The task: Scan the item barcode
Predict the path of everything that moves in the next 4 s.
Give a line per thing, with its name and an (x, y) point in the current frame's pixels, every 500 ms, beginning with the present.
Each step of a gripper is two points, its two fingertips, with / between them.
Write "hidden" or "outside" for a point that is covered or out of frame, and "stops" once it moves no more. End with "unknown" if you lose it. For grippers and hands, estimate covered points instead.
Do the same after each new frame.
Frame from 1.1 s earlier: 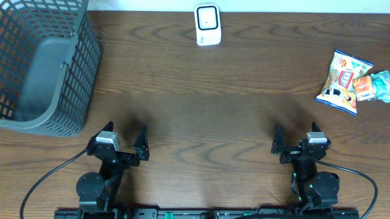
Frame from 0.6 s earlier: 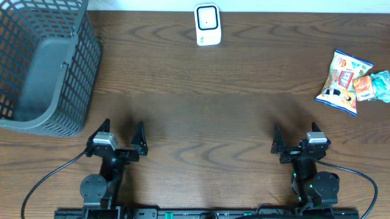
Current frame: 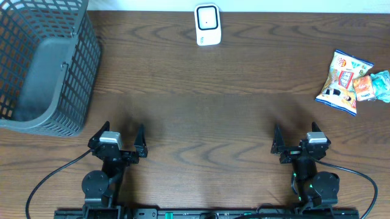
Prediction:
robot's left gripper: (109, 123)/(140, 125) (107, 123)/(139, 125) (105, 124)/(137, 125) (104, 124)/(136, 125) (100, 125)/(132, 124) stops

